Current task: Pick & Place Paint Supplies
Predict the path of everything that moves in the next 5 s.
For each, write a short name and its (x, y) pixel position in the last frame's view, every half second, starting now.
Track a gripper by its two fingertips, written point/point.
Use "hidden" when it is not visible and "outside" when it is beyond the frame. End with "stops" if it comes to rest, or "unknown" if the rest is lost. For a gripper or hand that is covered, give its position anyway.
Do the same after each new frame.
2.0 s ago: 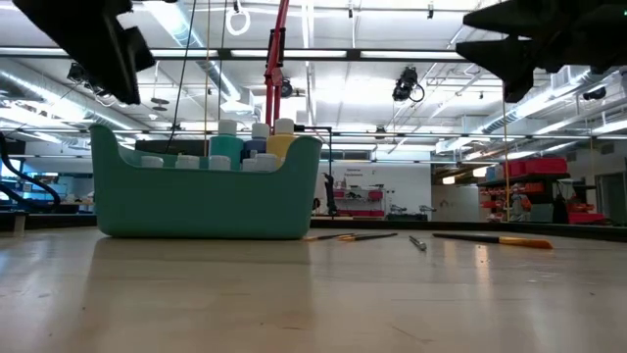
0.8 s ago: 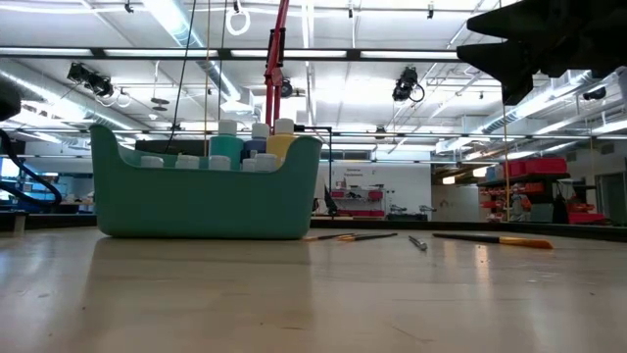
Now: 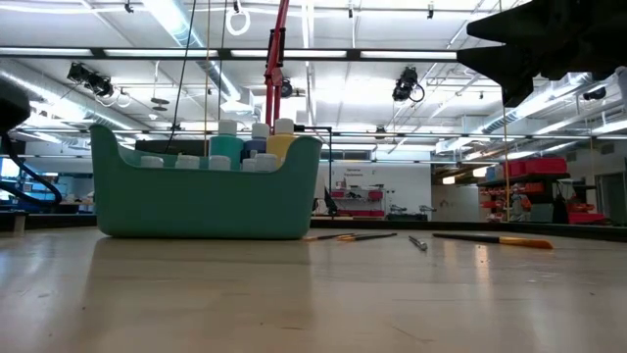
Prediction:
small black paintbrush: hidden hidden hidden hidden (204, 247) (236, 249) (243, 249) (243, 249) (243, 248) (243, 246) hidden
robot's left gripper: outside outside outside outside (77, 264)/(76, 265) (216, 156)/(214, 156) (193, 100)/(193, 99) (201, 89)/(202, 88) (202, 88)/(202, 88) stops
robot's right gripper: (467, 29)/(455, 55) (467, 30)/(455, 55) (467, 30)/(455, 56) (467, 29)/(455, 55) (453, 43)/(449, 64) (393, 11)/(383, 33) (266, 114)/(277, 129) (205, 195)/(226, 200) (221, 269)/(241, 263) (219, 271)/(221, 271) (235, 181)/(237, 182)

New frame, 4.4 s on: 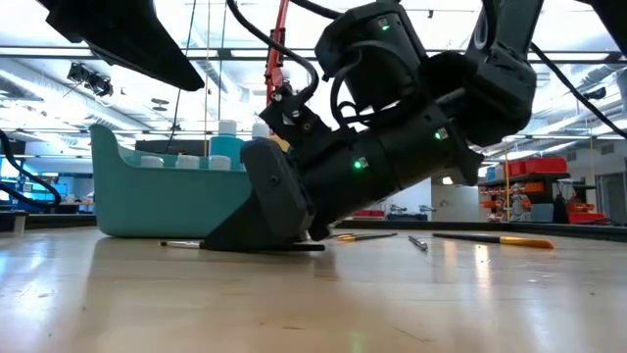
robot's left gripper: (202, 88)/(203, 87) (205, 85)/(205, 85) (208, 82)/(208, 82) (220, 68)/(220, 68) (296, 2)/(297, 1) outside outside outside outside outside outside
robot's right gripper: (225, 276)/(228, 275) (226, 195)/(227, 195) (326, 68)/(327, 69) outside outside outside outside outside outside outside outside

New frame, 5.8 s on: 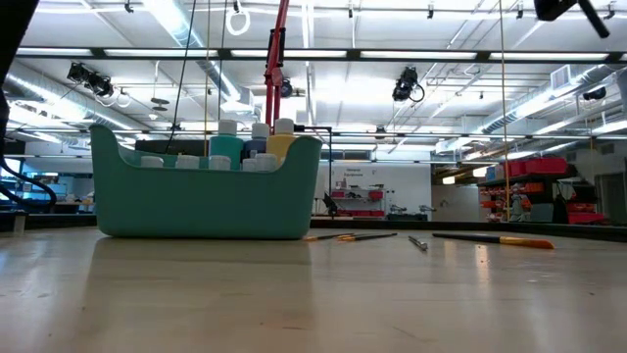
small black paintbrush: (587, 7) (586, 7) (603, 5) (612, 4) hidden hidden hidden hidden hidden hidden hidden
robot's right gripper: outside outside outside outside outside outside outside outside outside/(616, 21) outside outside

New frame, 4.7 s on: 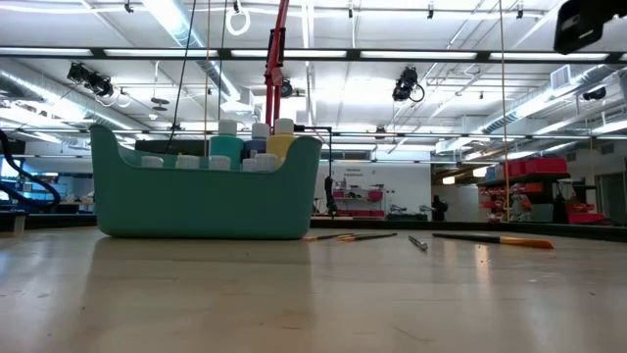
large black paintbrush: hidden hidden hidden hidden hidden hidden hidden hidden (39, 269) (189, 253) (234, 248)
robot's left gripper: outside outside outside outside outside outside outside outside outside (173, 258)/(172, 259) (211, 253)/(211, 254)
robot's right gripper: outside outside outside outside outside outside outside outside outside (430, 0)/(411, 20) (335, 120)/(325, 126)

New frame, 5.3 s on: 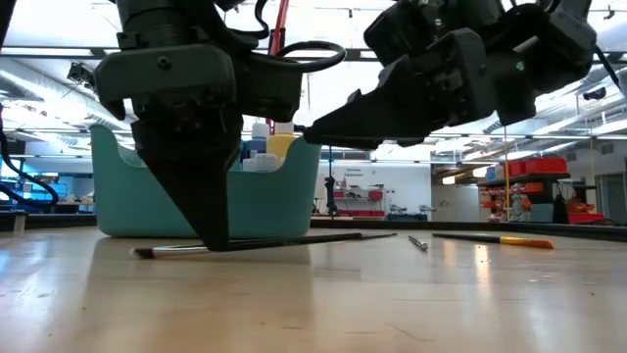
large black paintbrush: (246, 244) (250, 240) (250, 240) (251, 239) (259, 230) (335, 105) hidden hidden hidden hidden hidden
robot's left gripper: (225, 250)/(224, 250) (231, 246)/(231, 247) (235, 243)/(235, 244) (240, 242)/(241, 243) (280, 212)/(285, 210) (360, 22)/(368, 22) outside outside outside outside outside
robot's right gripper: (318, 129)/(304, 138) (319, 212)/(301, 213) (305, 238)/(292, 237) (300, 239)/(298, 239) (308, 227)/(307, 227) (364, 104)/(363, 104) outside outside outside outside outside

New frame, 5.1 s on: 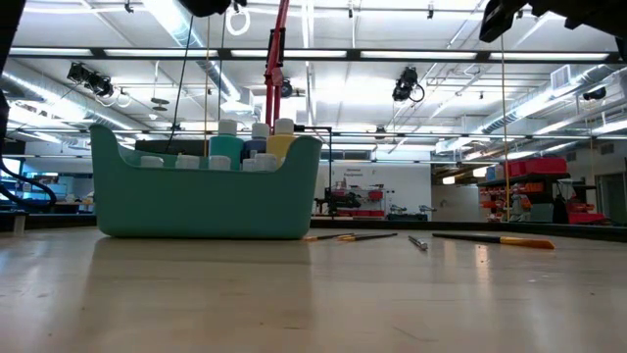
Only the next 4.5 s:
large black paintbrush: hidden hidden hidden hidden (470, 28) (455, 29) hidden hidden hidden hidden
robot's left gripper: outside outside outside outside outside outside outside outside (438, 4)/outside (434, 12)/outside
robot's right gripper: outside outside outside outside outside/(411, 17) (413, 7)/(411, 11) (420, 11)/(419, 14) outside outside outside/(600, 1)

